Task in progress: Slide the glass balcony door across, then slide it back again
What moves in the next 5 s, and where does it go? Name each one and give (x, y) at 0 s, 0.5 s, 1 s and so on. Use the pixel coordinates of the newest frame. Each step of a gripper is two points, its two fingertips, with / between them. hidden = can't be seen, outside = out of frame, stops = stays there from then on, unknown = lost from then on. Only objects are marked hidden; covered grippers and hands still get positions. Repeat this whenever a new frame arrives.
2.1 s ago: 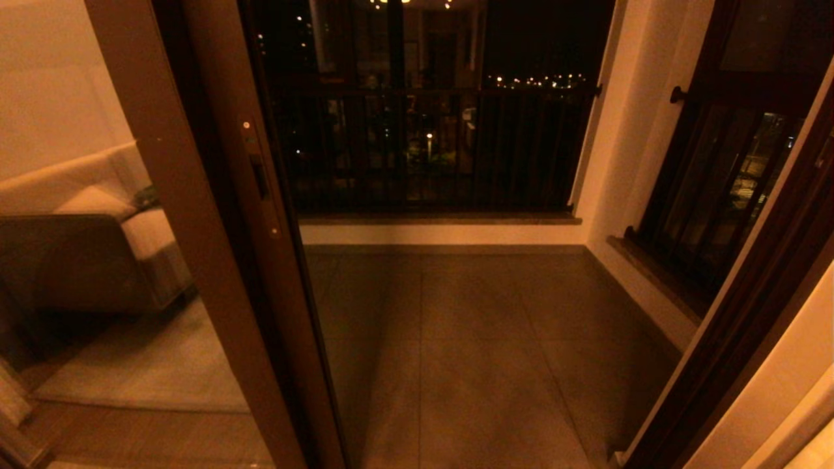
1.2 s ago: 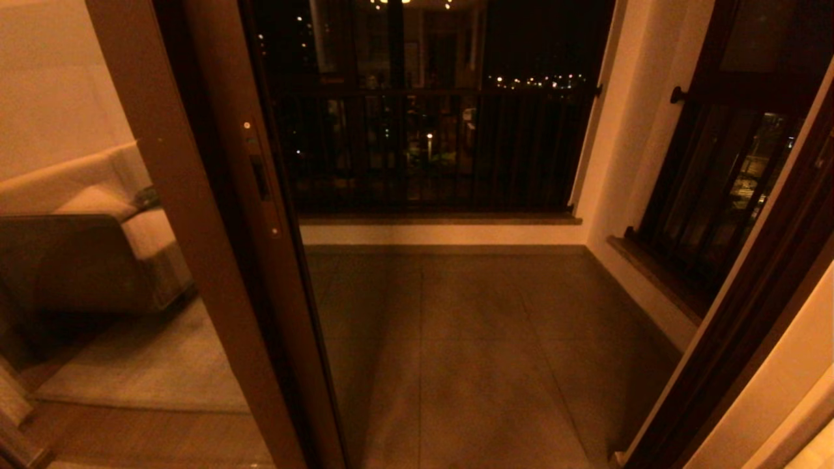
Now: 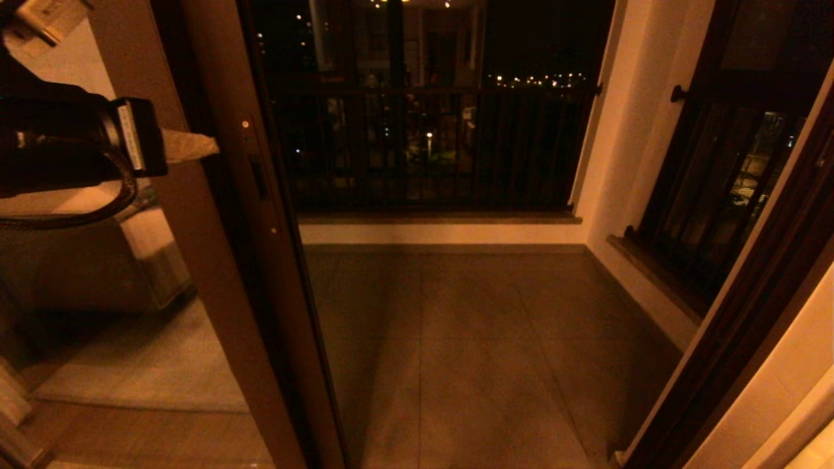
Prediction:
left gripper: (218, 147)/(214, 142) (263, 150)/(260, 146) (284, 160)/(281, 156) (298, 172)/(295, 168) (314, 177)/(311, 173) (319, 178)/(317, 174) (320, 178)/(318, 174) (324, 177)/(321, 173) (328, 176)/(325, 173) (332, 176)/(329, 172) (339, 175)/(336, 171)

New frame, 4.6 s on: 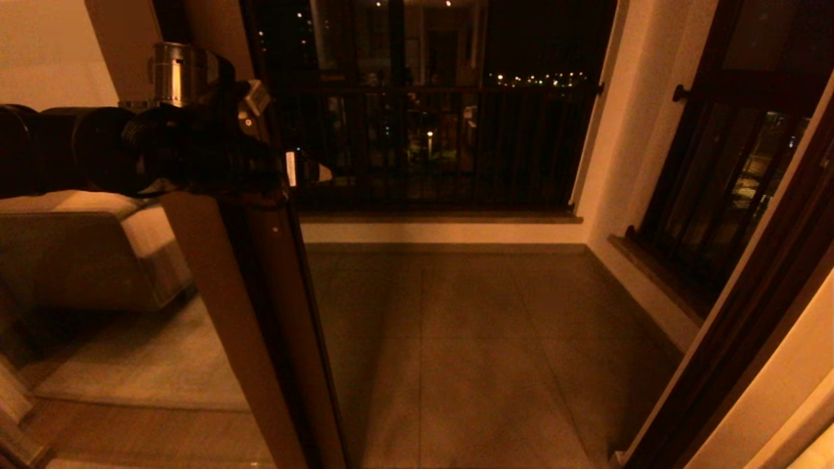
sliding glass door: (164, 234) (169, 234) (179, 234) (192, 234) (204, 234) (215, 234) (225, 234) (233, 234) (241, 234) (251, 234) (259, 234)
left gripper: (332, 176)/(330, 172) (340, 175)/(337, 171) (358, 176)/(355, 172) (380, 179)/(378, 175) (400, 181)/(397, 177) (417, 184)/(415, 180) (434, 186)/(432, 183) (446, 186)/(444, 184) (459, 186)/(457, 184) (477, 187)/(474, 184) (491, 191)/(489, 189)

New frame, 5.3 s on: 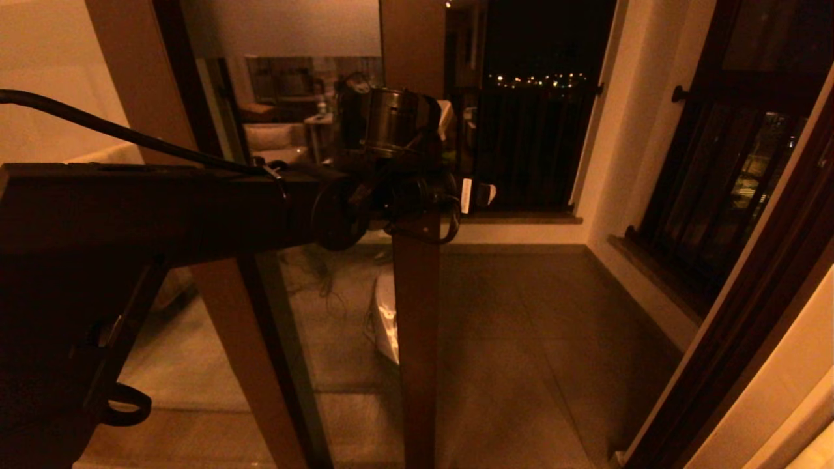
sliding glass door: (263, 234) (267, 234) (273, 234) (278, 234) stops
left gripper: (496, 193)/(494, 190) (501, 194)/(499, 190) (512, 202)/(509, 199) (519, 201)/(517, 198) (525, 192)/(522, 189) (476, 177)/(472, 172) (351, 175)/(345, 169) outside outside outside outside

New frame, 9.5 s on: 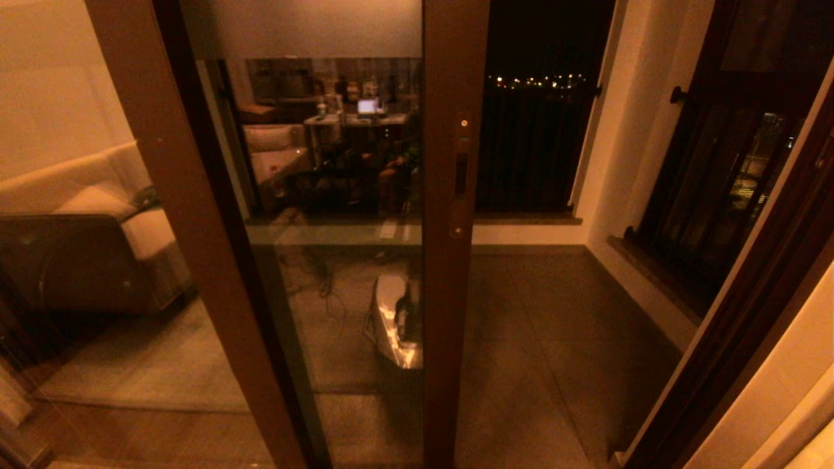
right gripper: outside outside outside (566, 170)/(569, 166) (498, 171)/(500, 167) (478, 174)/(481, 170) (461, 177)/(464, 173) stops

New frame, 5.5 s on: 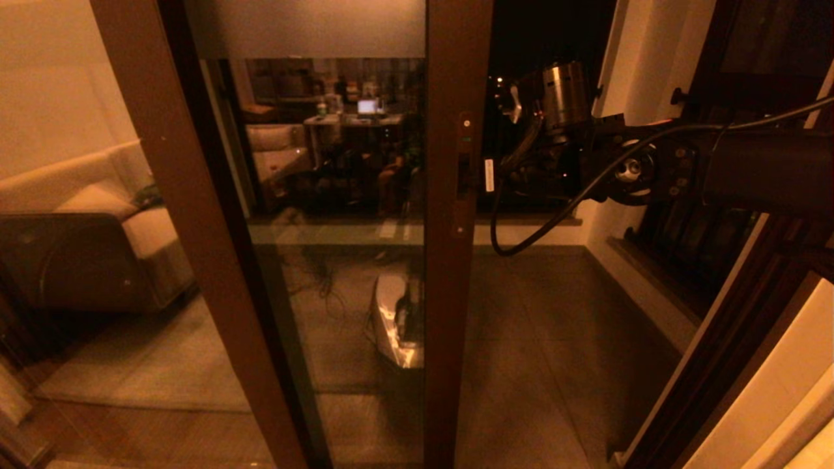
sliding glass door: (285, 234) (287, 234) (288, 234) (297, 234) (308, 234) (320, 234) (330, 234) (341, 234) (353, 234) (364, 234) (369, 234)
right gripper: (467, 176)/(469, 173) (468, 176)/(471, 173) (470, 176)/(473, 173) (481, 176)/(484, 173) (498, 175)/(500, 172) (516, 175)/(518, 172) (528, 175)/(530, 172) (543, 175)/(545, 172) (561, 175)/(563, 172) (574, 175)/(577, 173) (581, 176)/(584, 173)

